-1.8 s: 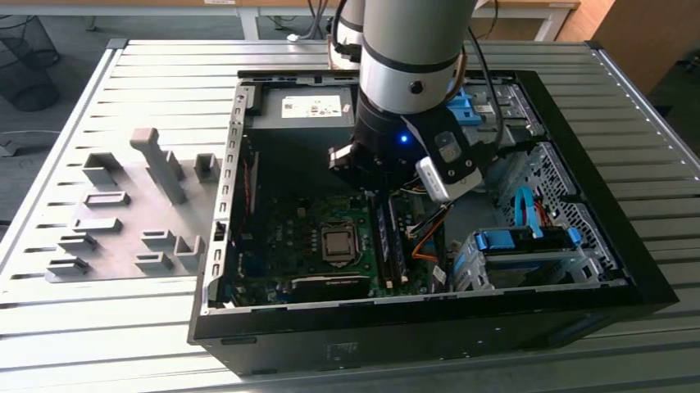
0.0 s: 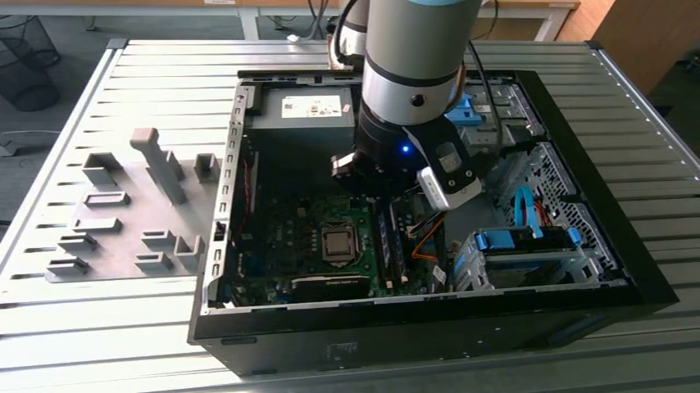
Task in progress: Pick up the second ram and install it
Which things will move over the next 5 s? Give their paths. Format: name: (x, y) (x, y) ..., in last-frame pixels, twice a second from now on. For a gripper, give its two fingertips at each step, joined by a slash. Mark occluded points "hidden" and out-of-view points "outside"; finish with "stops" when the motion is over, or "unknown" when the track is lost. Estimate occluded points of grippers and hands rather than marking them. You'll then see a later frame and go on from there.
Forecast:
RAM stick: (383, 225) (383, 229) (384, 234) (384, 237) (384, 238) (384, 241) stops
gripper: (381, 214)/(378, 214) (382, 218)/(379, 218) (381, 221)/(378, 221) (381, 224)/(378, 224) stops

